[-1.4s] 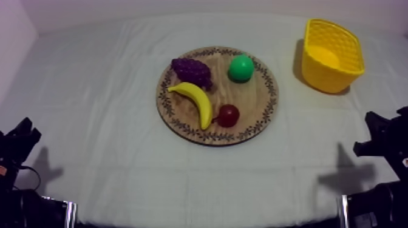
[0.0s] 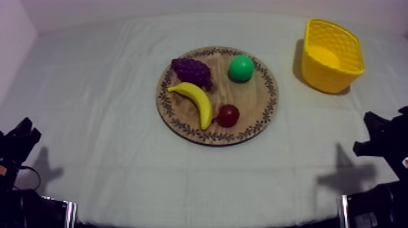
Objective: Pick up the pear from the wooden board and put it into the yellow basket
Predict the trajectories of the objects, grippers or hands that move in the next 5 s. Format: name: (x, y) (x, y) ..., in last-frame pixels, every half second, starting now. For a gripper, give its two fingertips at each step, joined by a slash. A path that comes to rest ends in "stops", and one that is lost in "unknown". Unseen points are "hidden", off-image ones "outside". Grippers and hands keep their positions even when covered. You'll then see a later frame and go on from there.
green pear: (241, 68) (241, 68) (241, 68) (241, 68) (241, 68) (241, 68) hidden (240, 66) (282, 34) (335, 28) (351, 45)
robot's right gripper: (368, 116)/(369, 116) (379, 84)/(380, 84) outside (268, 4)/(269, 4) (254, 51)/(269, 44) (245, 70)/(278, 55) (226, 73)/(256, 58) (228, 76)/(249, 65) (259, 54)/(280, 45) (353, 27)/(375, 26) (338, 53)/(360, 51)

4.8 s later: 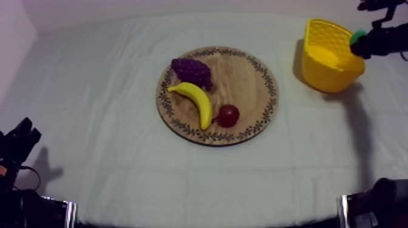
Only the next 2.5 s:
green pear: (361, 43) (336, 49) (332, 59) (330, 60) stops
robot's right gripper: (349, 50)/(371, 49) (324, 55)/(345, 53) (324, 57)/(343, 55) (360, 67)/(361, 67) (360, 120)/(362, 120) (368, 120)/(369, 120)

